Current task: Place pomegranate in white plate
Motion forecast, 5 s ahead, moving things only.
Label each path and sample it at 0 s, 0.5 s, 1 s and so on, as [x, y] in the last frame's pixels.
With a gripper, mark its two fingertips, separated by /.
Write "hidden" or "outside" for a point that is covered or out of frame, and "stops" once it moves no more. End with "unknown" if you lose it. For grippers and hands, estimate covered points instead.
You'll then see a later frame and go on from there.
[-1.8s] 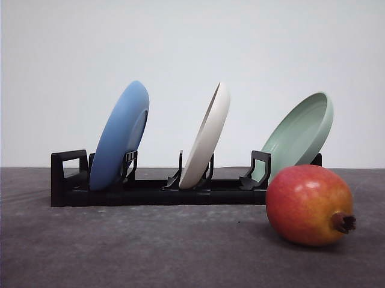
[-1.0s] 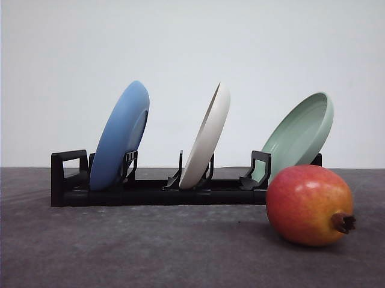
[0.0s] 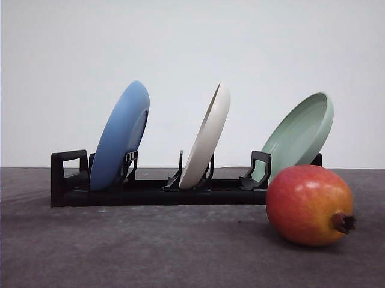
white plate: [205, 136] [205, 136] [205, 136] [205, 136] [205, 136] [207, 112] [201, 64] [150, 58] [124, 172] [125, 240] [131, 243]
robot's left gripper: outside [174, 52]/[205, 13] [217, 98]/[253, 82] [226, 110]/[258, 99] [242, 116]/[242, 116] [248, 107]/[248, 107] outside outside [179, 225]/[179, 225] [194, 274]/outside [157, 148]/[209, 172]

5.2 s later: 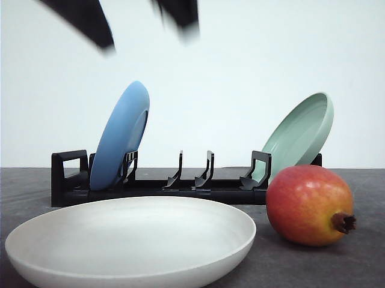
red pomegranate: [309, 205] [309, 205] [309, 205] [299, 181] [208, 153] [150, 158] [148, 180] [145, 201] [144, 208] stops
robot's left gripper: [123, 60]/[174, 40] outside outside outside outside outside outside outside outside outside outside
robot's right gripper: outside [296, 70]/[339, 107] [274, 200]/[323, 217] [285, 219]/[316, 229] [163, 130]/[196, 144] [99, 199]/[143, 205] [94, 234]/[153, 236] [100, 204]/[169, 210] outside/[276, 11] outside outside

